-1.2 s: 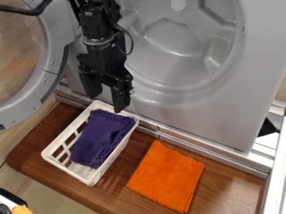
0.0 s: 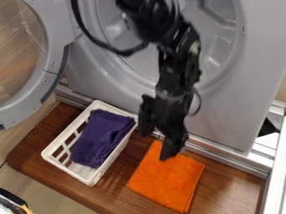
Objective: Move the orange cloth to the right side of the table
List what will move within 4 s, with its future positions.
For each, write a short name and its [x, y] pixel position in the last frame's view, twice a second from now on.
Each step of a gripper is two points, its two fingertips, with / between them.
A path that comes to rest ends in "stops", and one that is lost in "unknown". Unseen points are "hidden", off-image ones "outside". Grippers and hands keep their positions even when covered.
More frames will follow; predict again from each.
orange cloth: [167, 176] [167, 176] [167, 177] [170, 178] [183, 181] [211, 187] [229, 190] [229, 192] [229, 193]
black robot gripper: [144, 135]/[164, 159] [139, 153]/[158, 178] [138, 164]/[158, 189] [144, 171]/[164, 194] [157, 175]/[178, 198] [183, 177]/[205, 202] [201, 179]/[222, 206] [203, 177]/[224, 206] [204, 176]/[226, 206]

